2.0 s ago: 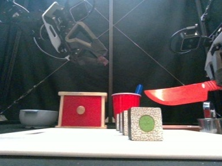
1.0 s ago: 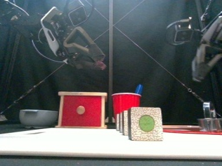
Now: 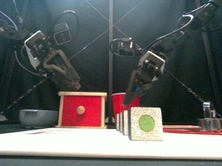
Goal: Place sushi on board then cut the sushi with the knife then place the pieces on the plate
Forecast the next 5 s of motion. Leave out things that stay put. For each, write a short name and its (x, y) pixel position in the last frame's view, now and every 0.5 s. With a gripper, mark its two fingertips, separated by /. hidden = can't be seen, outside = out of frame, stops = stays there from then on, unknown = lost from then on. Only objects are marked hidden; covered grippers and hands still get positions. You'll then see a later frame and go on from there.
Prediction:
toy sushi piece: (125, 122) (122, 122) hidden hidden hidden hidden hidden (157, 110) (159, 116) (161, 124) (161, 124)
robot's left gripper: (75, 80)/(72, 70) (75, 80)/(72, 70) (74, 81)/(71, 71) (74, 82)/(71, 72) (73, 82)/(71, 73) (72, 84)/(69, 75) stops
robot's right gripper: (128, 92)/(127, 97) (122, 104)/(123, 108) (126, 107)/(126, 110) (131, 106)/(132, 110) (132, 107)/(133, 111) (135, 116)/(135, 119) (141, 107)/(140, 111) (157, 97)/(158, 101) (159, 108)/(162, 110) (154, 89)/(153, 95) (138, 86)/(135, 94)

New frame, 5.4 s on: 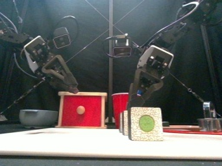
toy sushi piece with green filling: (129, 122) (140, 117) (157, 113) (172, 115) (173, 121) stops
toy sushi piece with red filling: (135, 123) (135, 123) (135, 123) (135, 123) (135, 123) (135, 123) (135, 123) (135, 123) (139, 120) (156, 110) (171, 109)
robot's right gripper: (133, 99)/(130, 105) (130, 109)/(128, 112) (154, 95)/(153, 99) (169, 108)/(171, 110) (169, 108)/(171, 110) (159, 74)/(156, 84) (147, 82)/(141, 93) (138, 93)/(133, 103) (139, 107)/(136, 112) (156, 97)/(155, 101) (172, 95)/(174, 98)

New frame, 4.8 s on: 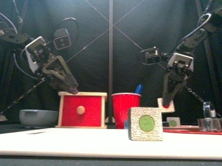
toy sushi piece with red filling: (166, 105) (177, 113) (189, 120) (193, 124) stops
toy sushi piece with green filling: (145, 124) (145, 124) (145, 124) (145, 124) (145, 124) (145, 124) (145, 123) (149, 110) (160, 100) hidden (177, 124)
robot's right gripper: (166, 96)/(167, 99) (183, 104)/(185, 106) (184, 106)/(188, 109) (168, 75)/(166, 84) (162, 55)/(152, 72) (156, 71)/(142, 91) (150, 95)/(139, 108) (152, 92)/(148, 99) (163, 91)/(164, 95) (170, 109)/(174, 110) (168, 102)/(172, 104)

